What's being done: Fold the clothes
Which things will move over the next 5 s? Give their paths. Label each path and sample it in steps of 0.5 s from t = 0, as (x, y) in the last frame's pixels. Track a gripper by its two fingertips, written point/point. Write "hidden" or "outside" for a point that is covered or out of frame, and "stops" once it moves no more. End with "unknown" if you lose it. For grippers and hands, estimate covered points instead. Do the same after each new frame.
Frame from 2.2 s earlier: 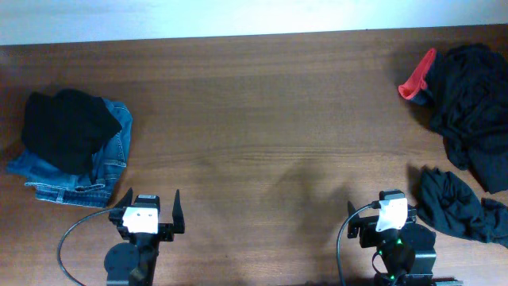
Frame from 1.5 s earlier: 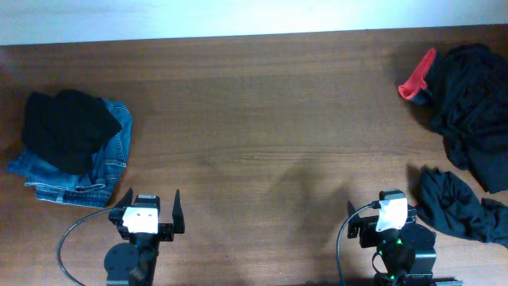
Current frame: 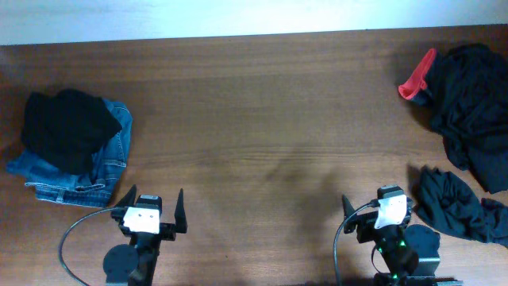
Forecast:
dark T-shirt with white logo: (464, 210) (464, 210) (464, 210) (464, 210) (464, 209) (458, 204) (424, 144) (353, 134) (317, 131) (318, 135) (325, 141)
robot's left gripper: (134, 187)/(179, 190) (125, 170)/(175, 175) (142, 113)/(188, 117) (160, 122)/(200, 123) (160, 121)/(200, 123) (160, 121)/(200, 123) (160, 115)/(200, 117) stops
robot's right gripper: (345, 197)/(383, 188) (346, 184)/(388, 169) (364, 151)/(408, 148) (395, 148)/(430, 172) (468, 190)/(486, 230) (458, 208)/(459, 211) (430, 129)/(431, 129) (382, 105)/(382, 105) (321, 105)/(321, 105) (405, 95)/(406, 95) (299, 108)/(318, 115)

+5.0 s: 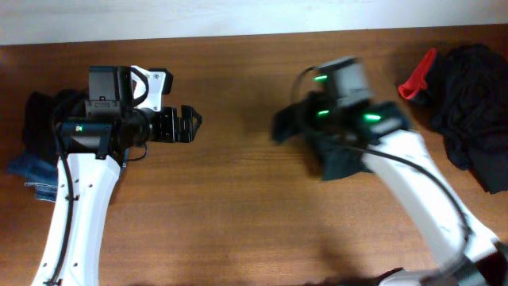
dark T-shirt with white logo: (325, 141) (318, 147) (322, 147) (318, 145) (309, 144) (298, 152) (356, 126) (328, 144) (305, 154) stops
robot's left gripper: (160, 115)/(200, 118) (168, 116)/(208, 121) (172, 116)/(212, 121) (173, 114)/(212, 119) (173, 113)/(212, 119) (169, 114)/(209, 119) (169, 112)/(209, 117) (170, 111)/(210, 117) (166, 111)/(207, 118) (217, 117)/(251, 136) (217, 118)/(250, 137)
robot's right gripper: (299, 108)/(318, 115) (322, 116)/(352, 120) (330, 138)/(337, 139) (313, 97)/(313, 97) (276, 112)/(276, 112) (277, 117)/(277, 117) (438, 73)/(438, 73) (336, 76)/(343, 74) (286, 111)/(317, 104) (341, 127)/(363, 134) (329, 133)/(348, 141)

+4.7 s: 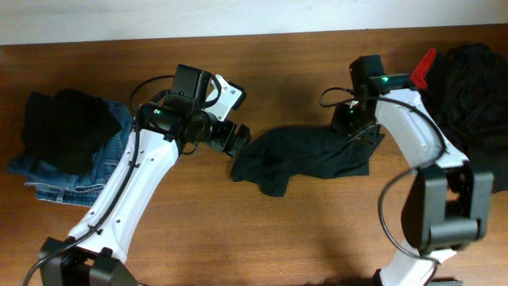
dark T-shirt with white logo: (306, 155) (306, 154) (298, 145) (312, 118) (310, 118) (310, 118) (310, 118) (309, 118) (309, 118) (310, 118) (321, 126)
robot's left gripper: (217, 118)/(250, 137) (217, 118)/(250, 137) (217, 118)/(250, 137) (216, 121)/(249, 140) (216, 122)/(249, 141) (216, 120)/(249, 139) (215, 124)/(248, 142) (208, 124)/(242, 143) stops
robot's right gripper: (334, 132)/(354, 140) (334, 134)/(337, 136) (304, 73)/(304, 73) (312, 39)/(313, 39) (278, 52)/(297, 59) (288, 105)/(304, 106) (274, 125)/(274, 125) (255, 144)/(260, 143) (330, 120)/(352, 133) (358, 127)/(359, 128) (369, 156)/(369, 156)

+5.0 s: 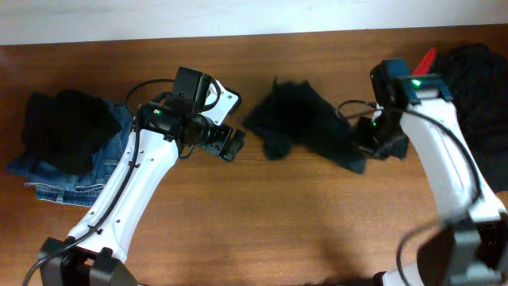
dark T-shirt with white logo: (321, 126) (333, 148) (333, 148) (333, 148) (325, 149) (293, 154) (275, 157) (271, 158) (271, 158) (271, 158) (256, 153)
robot's left gripper: (208, 123)/(242, 142) (223, 128)/(255, 147) (280, 137)/(310, 153) (286, 154)/(314, 146) (258, 149)/(258, 149) (186, 134)/(186, 134) (150, 143)/(183, 132) (197, 117)/(224, 120) (222, 129)/(238, 137) (213, 132)/(231, 137) (213, 102)/(213, 102)
robot's right gripper: (369, 156)/(369, 156) (365, 155)/(392, 162) (359, 136)/(387, 147) (363, 135)/(390, 148) (363, 136)/(389, 148) (363, 137)/(390, 148) (355, 139)/(387, 150) (346, 157)/(375, 168) stops

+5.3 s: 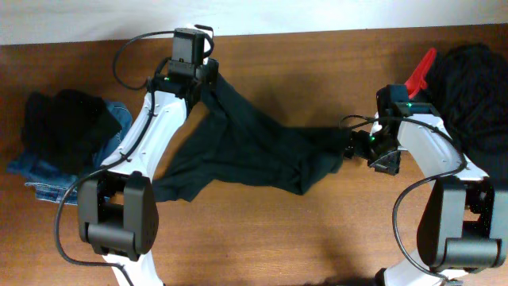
dark T-shirt with white logo: (245, 149) (242, 143) (239, 137) (238, 136) (239, 137) (242, 143) (248, 151) (248, 152) (248, 153) (244, 153) (244, 153)
robot's left gripper: (199, 58)/(199, 58) (179, 67)/(206, 75) (188, 106)/(210, 114) (202, 115)/(206, 117) (202, 118)/(202, 118) (197, 123)/(197, 123) (186, 123)/(186, 123) (167, 111)/(167, 111) (204, 145)/(204, 145) (162, 164)/(162, 164) (183, 122)/(185, 122)
robot's right gripper: (346, 158)/(375, 169) (342, 154)/(370, 163) (311, 157)/(339, 161) (303, 149)/(326, 151) (301, 150)/(309, 150) (326, 177)/(326, 177) (346, 182)/(347, 182) stops

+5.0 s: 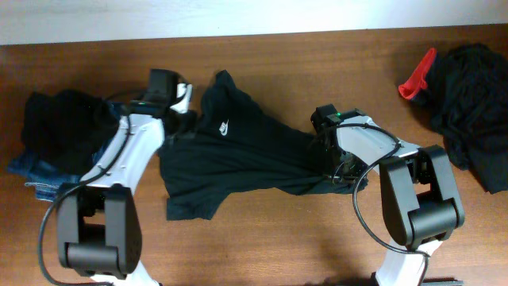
dark T-shirt with white logo: (244, 153) (244, 153) (244, 153) (253, 154) (254, 154) (254, 154) (254, 154) (257, 152) (260, 149) stops
robot's left gripper: (183, 122)/(185, 122) (219, 110)/(220, 111) (181, 99)/(183, 99) (166, 104)/(171, 105) (216, 130)/(224, 133) (221, 120)/(231, 125) (218, 126)/(228, 131) (218, 128)/(228, 133) (217, 117)/(233, 125) (217, 114)/(235, 123) (216, 118)/(233, 127)
robot's right gripper: (350, 181)/(350, 181) (350, 181)/(350, 181) (350, 181)/(350, 181) (328, 141)/(354, 143) (320, 150)/(335, 151) (323, 154)/(325, 155) (342, 147)/(342, 147) (333, 111)/(333, 111) (360, 84)/(362, 85) (328, 110)/(330, 110) (306, 116)/(306, 116)

